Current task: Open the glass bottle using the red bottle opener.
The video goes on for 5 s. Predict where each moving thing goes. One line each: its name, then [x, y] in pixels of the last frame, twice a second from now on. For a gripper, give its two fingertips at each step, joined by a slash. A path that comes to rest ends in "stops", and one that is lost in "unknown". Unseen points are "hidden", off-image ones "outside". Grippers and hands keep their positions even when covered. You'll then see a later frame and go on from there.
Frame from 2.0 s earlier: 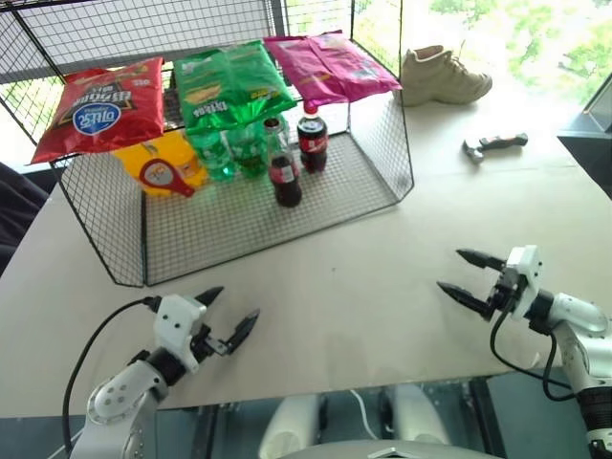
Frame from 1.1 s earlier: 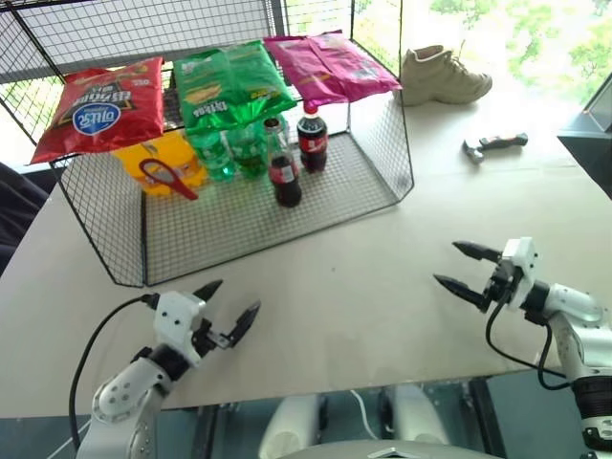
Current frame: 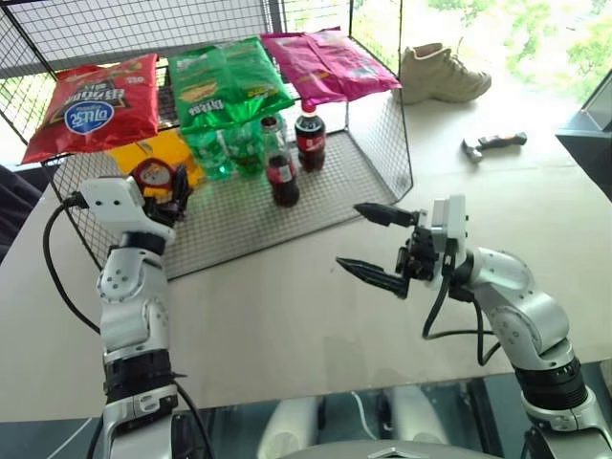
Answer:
red bottle opener: [159, 179] [175, 176] [179, 169] [205, 174] [295, 203] [324, 219] [338, 235] [344, 241] [344, 244] [373, 220] [427, 173]
left gripper: [135, 172]/[183, 164] [176, 173]/[182, 178] [182, 164]/[186, 170] [208, 169]/[210, 176] [302, 204]/[298, 213] [330, 218]/[325, 225] [345, 234]/[339, 241] [350, 238]/[345, 245] [351, 243]/[345, 249] [322, 235]/[335, 249] [264, 194]/[302, 216]
right gripper: [353, 207]/[336, 259] [356, 208]/[338, 261] [355, 206]/[338, 257] [352, 215]/[336, 263] [346, 242]/[333, 281] [337, 257]/[327, 292] [336, 255]/[322, 288] [338, 270]/[333, 288] [338, 280]/[337, 288] [364, 249]/[362, 254] [411, 191]/[406, 196]

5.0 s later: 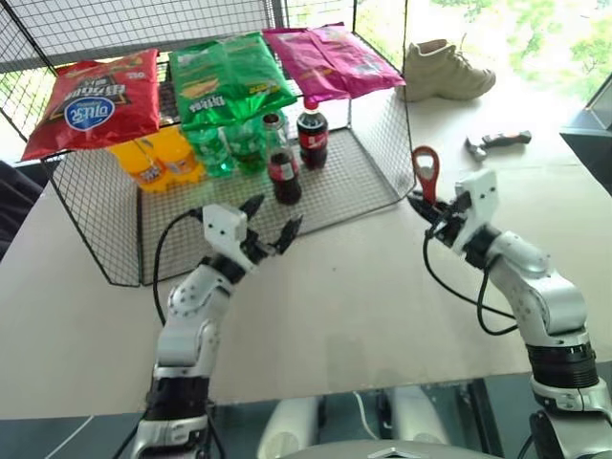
red bottle opener: [427, 173] [404, 180] [390, 190] [397, 190] [427, 173] [441, 160] [440, 163] [438, 164] [422, 168] [397, 179] [373, 190]
glass cola bottle: [282, 164] [281, 164] [285, 164] [300, 176] [329, 207] [351, 233] [349, 235] stops
red metal bottle cap: [271, 119] [270, 119] [274, 118] [291, 135] [327, 170] [356, 191] [353, 197] [353, 196] [354, 198] [350, 198] [346, 198]
left gripper: [264, 194]/[302, 216] [265, 160]/[302, 176] [272, 153]/[307, 166] [292, 163]/[325, 174] [326, 191]/[358, 208] [350, 211]/[382, 242] [348, 191]/[384, 229] [350, 190]/[388, 229] [355, 199]/[383, 221] [351, 200]/[381, 221] [348, 200]/[378, 221]
right gripper: [411, 191]/[406, 196] [396, 188]/[389, 193] [382, 198]/[376, 203] [390, 199]/[383, 204] [419, 182]/[412, 186] [431, 168]/[425, 173] [431, 170]/[425, 174] [429, 171]/[423, 175] [416, 176]/[409, 181] [398, 179]/[390, 182] [379, 183]/[372, 183]

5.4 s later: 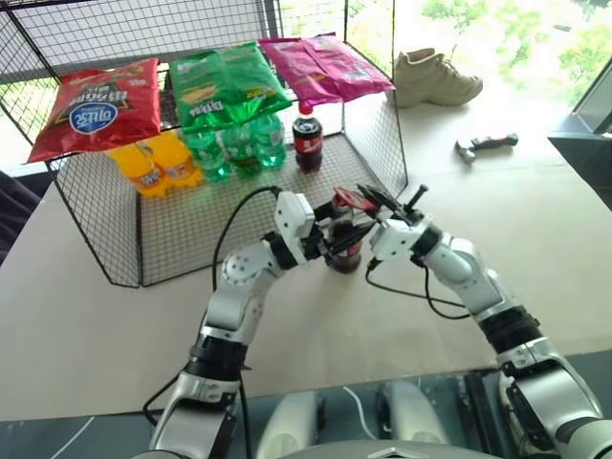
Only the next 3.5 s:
red bottle opener: [354, 199] [359, 197] [361, 194] [365, 184] [370, 162] [383, 149] [394, 176] [402, 204]
red metal bottle cap: [342, 198] [348, 198] [351, 196] hidden hidden hidden [314, 263] [314, 263]
left gripper: [345, 201]/[376, 221] [348, 200]/[379, 221] [351, 198]/[381, 220] [357, 199]/[388, 220] [354, 198]/[384, 220] [348, 195]/[381, 225] [340, 207]/[367, 249] [326, 224]/[349, 266]
right gripper: [364, 186]/[357, 185] [362, 172]/[360, 180] [363, 166]/[361, 174] [368, 148]/[366, 156] [374, 131]/[370, 139] [386, 131]/[380, 140] [393, 175]/[387, 181] [396, 209]/[389, 215]

